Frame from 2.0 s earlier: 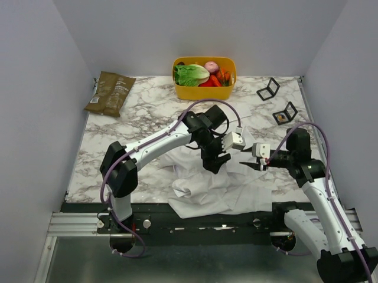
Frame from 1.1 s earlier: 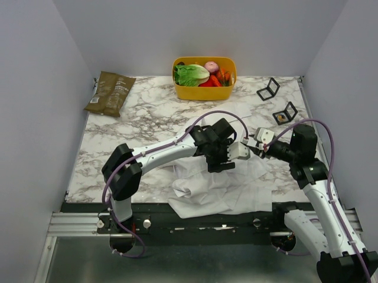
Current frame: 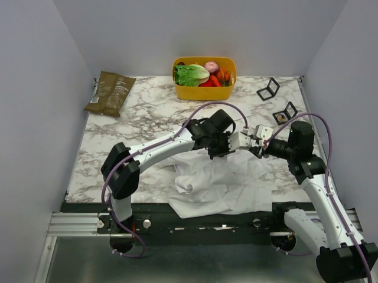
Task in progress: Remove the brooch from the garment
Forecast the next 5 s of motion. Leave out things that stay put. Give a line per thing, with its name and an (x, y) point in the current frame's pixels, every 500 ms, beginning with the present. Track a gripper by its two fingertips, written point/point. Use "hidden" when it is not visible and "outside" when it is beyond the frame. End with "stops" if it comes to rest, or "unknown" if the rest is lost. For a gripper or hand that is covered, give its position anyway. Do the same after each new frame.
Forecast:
robot's left gripper: (222, 155)/(222, 155) (223, 143)/(223, 143) (223, 147)/(223, 147) (223, 147)/(223, 147) (223, 147)/(223, 147) (223, 143)/(225, 154) (222, 138)/(226, 154) (222, 135)/(226, 154) (220, 134)/(224, 154) (217, 127)/(223, 148) (217, 129)/(223, 149)
robot's right gripper: (242, 146)/(245, 137) (233, 146)/(233, 139) (227, 144)/(227, 138) (225, 143)/(225, 139) (225, 143)/(225, 143) (226, 141)/(226, 141) (227, 140)/(227, 140) (227, 141)/(227, 141) (227, 141)/(227, 141) (227, 142)/(227, 142) (226, 146)/(226, 146)

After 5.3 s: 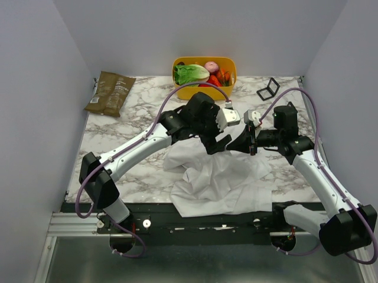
small round silver brooch: (225, 148) (226, 147) (227, 143) (226, 142) (226, 141) stops
robot's left gripper: (217, 130)/(224, 149) (219, 132)/(226, 151) (220, 134)/(226, 151) (219, 133)/(225, 147) (221, 133)/(227, 146) (221, 132)/(228, 145) (224, 136)/(228, 143) (222, 134)/(227, 142) (220, 132)/(226, 141) (224, 137)/(224, 138) (224, 138)/(224, 138)
robot's right gripper: (227, 147)/(227, 147) (227, 146)/(227, 146) (229, 141)/(229, 141) (230, 140)/(230, 140) (229, 141)/(229, 141) (229, 141)/(229, 141) stops

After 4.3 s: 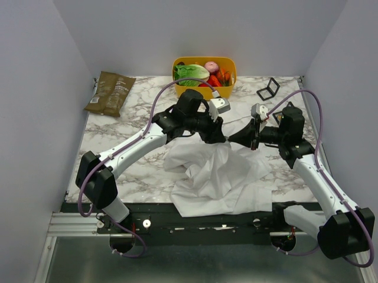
small round silver brooch: (226, 139) (226, 139) (227, 139) (227, 140) (227, 142) (234, 133) (235, 140) (239, 143) stops
robot's left gripper: (222, 135)/(225, 139) (224, 138)/(224, 138) (221, 132)/(226, 139) (217, 126)/(225, 139) (218, 126)/(226, 139) (216, 123)/(224, 137) (213, 130)/(220, 145) (215, 150)/(215, 150) (203, 128)/(203, 128) (220, 91)/(223, 96) (222, 111)/(229, 128)
robot's right gripper: (229, 139)/(229, 139) (229, 138)/(229, 138) (229, 139)/(229, 139) (229, 140)/(229, 140) (229, 142)/(229, 142) (238, 129)/(238, 129) (239, 141)/(239, 141) (242, 142)/(242, 142) (250, 140)/(250, 140) (239, 135)/(239, 135) (234, 139)/(234, 139)

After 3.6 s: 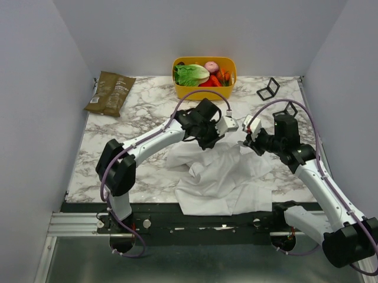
robot's left gripper: (212, 146)/(212, 146) (201, 128)/(201, 128) (223, 94)/(225, 97) (223, 110)/(230, 130) (228, 120)/(232, 140) (229, 125)/(231, 144) (227, 122)/(229, 141) (225, 127)/(225, 145) (237, 135)/(237, 152) (240, 135)/(240, 151) (239, 137)/(238, 154)
robot's right gripper: (244, 142)/(244, 142) (249, 135)/(249, 135) (237, 136)/(237, 136) (233, 141)/(233, 141) (236, 148)/(236, 148) (238, 145)/(238, 145) (242, 144)/(242, 144) stops

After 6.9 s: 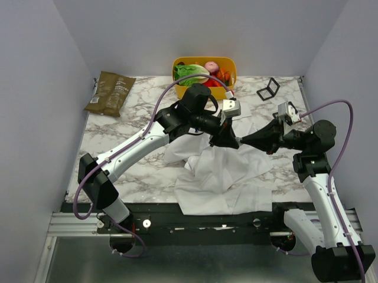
small round silver brooch: (238, 140) (238, 141) (238, 141) (238, 141) (238, 141) (237, 142) (238, 141) (244, 129) (243, 137) (241, 145) (241, 145)
robot's left gripper: (239, 144)/(239, 145) (239, 144)/(239, 144) (238, 137)/(239, 146) (238, 136)/(239, 145) (238, 136)/(239, 145) (238, 131)/(240, 147) (234, 125)/(237, 145) (232, 122)/(235, 142) (233, 123)/(236, 142) (238, 131)/(239, 150) (244, 136)/(244, 155)
robot's right gripper: (241, 140)/(241, 140) (241, 139)/(241, 139) (241, 140)/(241, 140) (241, 141)/(241, 141) (241, 141)/(241, 141) (241, 141)/(241, 141) (244, 139)/(244, 139) (251, 124)/(251, 124) (246, 140)/(246, 140) (245, 144)/(245, 144) (245, 143)/(245, 143)

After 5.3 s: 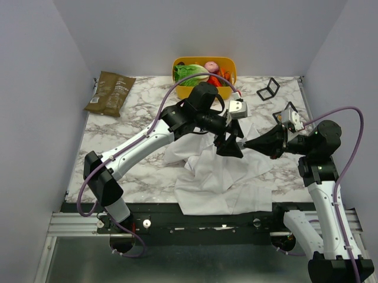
robot's left gripper: (244, 137)/(244, 155) (243, 136)/(242, 154) (241, 133)/(241, 150) (243, 136)/(242, 153) (243, 139)/(242, 151) (244, 140)/(244, 151) (249, 144)/(249, 156) (248, 144)/(248, 156) (246, 141)/(246, 152) (237, 133)/(237, 146) (239, 136)/(239, 148)

